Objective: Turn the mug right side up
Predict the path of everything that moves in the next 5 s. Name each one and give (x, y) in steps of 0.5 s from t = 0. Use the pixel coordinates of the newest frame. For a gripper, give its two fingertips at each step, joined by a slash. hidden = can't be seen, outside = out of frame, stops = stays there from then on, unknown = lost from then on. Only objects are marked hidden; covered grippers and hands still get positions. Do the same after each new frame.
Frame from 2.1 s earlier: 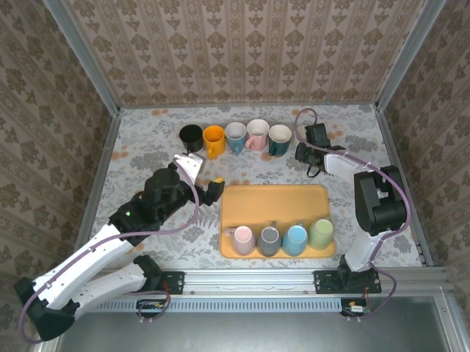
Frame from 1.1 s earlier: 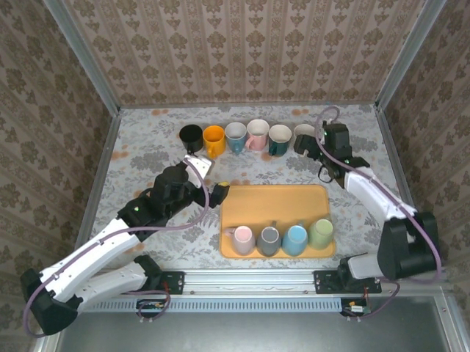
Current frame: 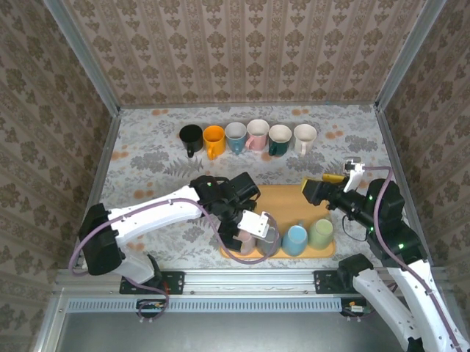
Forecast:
light pink mug: (243, 240) (244, 239) (244, 238) (243, 230) (237, 193) (229, 168) (225, 161) (225, 163) (227, 162) (245, 166) (272, 171)
robot's left gripper: (251, 218)/(241, 246) (251, 222)/(240, 249) (249, 231)/(240, 251) (247, 226)/(239, 244) (228, 174)/(240, 191) (224, 162)/(231, 164) (218, 157)/(218, 159) (223, 161)/(223, 163) (227, 161)/(225, 163) (227, 162)/(236, 167) (199, 157)/(227, 169)
robot's right gripper: (303, 179)/(322, 176) (303, 187)/(321, 184) (302, 189)/(320, 187) (301, 189)/(319, 188) (300, 187)/(318, 184) (270, 190)/(282, 185) (246, 185)/(249, 182) (238, 181)/(240, 177) (237, 179)/(237, 178) (252, 181)/(252, 180) (280, 186)/(283, 185)

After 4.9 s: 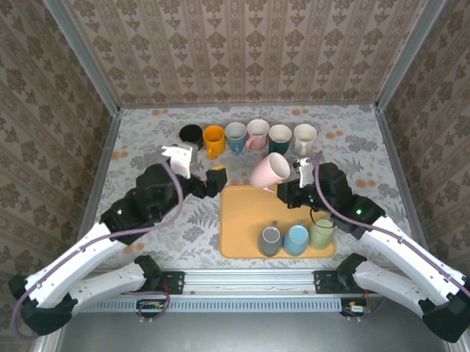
light pink mug: (269, 172) (281, 170) (289, 166) stops
gray mug: (269, 241) (269, 241) (269, 241) (269, 241) (269, 241) (269, 241) (269, 241) (268, 240) (263, 236) (263, 232) hidden
robot's left gripper: (196, 158)/(224, 167) (203, 167)/(228, 185) (208, 171)/(231, 190) (209, 172)/(232, 193) (213, 174)/(234, 195) (247, 193)/(261, 219) (266, 212)/(287, 231) (262, 224)/(283, 241) (252, 228)/(270, 244) (257, 225)/(270, 239) (242, 197)/(254, 216)
robot's right gripper: (275, 186)/(278, 185) (286, 182)/(290, 181) (292, 177)/(295, 177) (287, 177)/(296, 175) (284, 165)/(305, 162) (298, 162)/(321, 160) (305, 174)/(325, 179) (309, 176)/(328, 180) (307, 181)/(325, 185) (303, 180)/(322, 184) (297, 179)/(314, 179)

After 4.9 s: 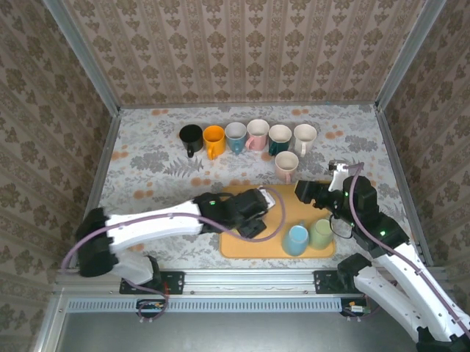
gray mug: hidden (239, 197) (229, 189) (226, 188) (222, 188) (245, 175) (256, 165) (253, 164) (254, 164) stops
robot's left gripper: (246, 206)/(259, 224) (236, 186)/(238, 206) (225, 183)/(224, 197) (222, 182)/(219, 195) (219, 176)/(217, 195) (197, 173)/(209, 199) (202, 177)/(222, 201) (200, 177)/(223, 193) (203, 179)/(225, 194) stops
robot's right gripper: (297, 182)/(314, 182) (283, 182)/(295, 182) (254, 187)/(257, 192) (235, 197)/(237, 200) (233, 193)/(233, 195) (259, 181)/(261, 180) (259, 175)/(263, 174) (254, 175)/(258, 173) (258, 174)/(262, 173) (254, 172)/(263, 170) (254, 162)/(267, 161)

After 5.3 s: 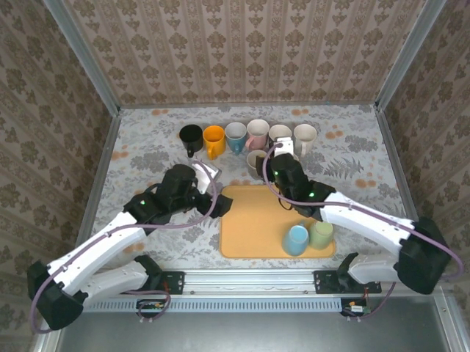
light blue mug: (295, 240) (295, 240) (295, 240) (294, 236) (284, 224) (264, 202) (249, 193) (238, 191) (234, 190) (242, 185) (250, 173)
robot's left gripper: (207, 183)/(229, 199) (257, 201)/(275, 225) (293, 214)/(310, 237) (286, 227)/(302, 249) (281, 225)/(292, 241) (260, 194)/(266, 216) (244, 186)/(242, 203) (232, 187)/(229, 200) (230, 185)/(226, 198) (226, 186)/(222, 207) (226, 205)/(229, 237)
robot's right gripper: (261, 156)/(276, 155) (310, 145)/(326, 147) (331, 156)/(349, 157) (331, 163)/(349, 163) (330, 166)/(347, 166) (325, 167)/(342, 167) (291, 169)/(304, 169) (256, 179)/(262, 185) (243, 183)/(245, 186) (254, 186)/(256, 188) (260, 168)/(263, 167)

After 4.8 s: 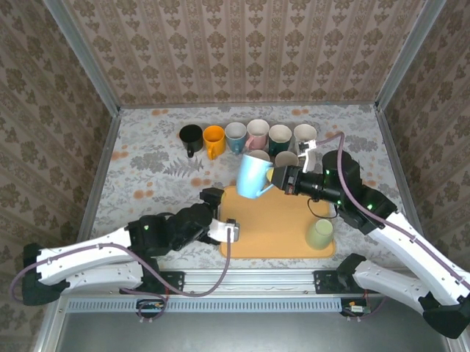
light blue mug: (254, 176) (245, 168) (225, 166) (225, 165) (228, 163) (230, 163) stops
robot's left gripper: (224, 196)/(222, 224) (214, 206)/(225, 240) (181, 180)/(208, 201) (175, 178)/(203, 196) (177, 178)/(204, 197) (178, 178)/(205, 197) (179, 178)/(206, 196) (191, 174)/(217, 194) (272, 196)/(290, 222) (322, 208)/(338, 232) (313, 214)/(328, 237)
robot's right gripper: (267, 173)/(270, 173) (251, 167)/(254, 165) (226, 167)/(229, 165) (227, 169)/(230, 168) (233, 167)/(236, 167) (232, 170)/(242, 168) (229, 168)/(243, 165) (247, 152)/(262, 150) (335, 146)/(350, 153) (359, 160)/(374, 166) (363, 164)/(379, 171)

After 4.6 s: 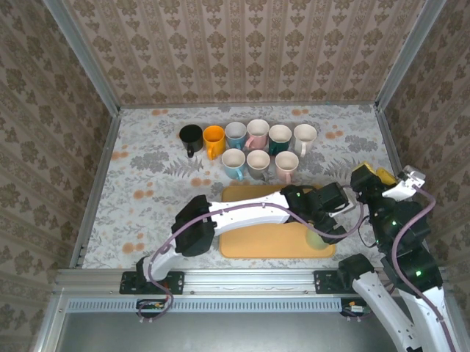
light green mug: (320, 234) (316, 231) (311, 227) (277, 208) (251, 198) (236, 202) (228, 204) (225, 203) (242, 193) (238, 183) (214, 186)
robot's left gripper: (322, 209)/(338, 234) (309, 218)/(322, 239) (304, 217)/(314, 235) (280, 191)/(289, 214) (240, 188)/(242, 208) (224, 193)/(225, 209) (224, 193)/(224, 209) (223, 192)/(220, 207) (214, 176)/(221, 202) (161, 162)/(192, 178) (140, 176)/(174, 181)
robot's right gripper: (362, 162)/(377, 169) (362, 165)/(378, 171) (359, 168)/(374, 174) (357, 165)/(371, 170) (311, 163)/(321, 166) (254, 182)/(260, 188) (238, 189)/(243, 195) (236, 195)/(237, 197) (259, 184)/(260, 185) (249, 181)/(251, 180) (215, 184)/(217, 182)

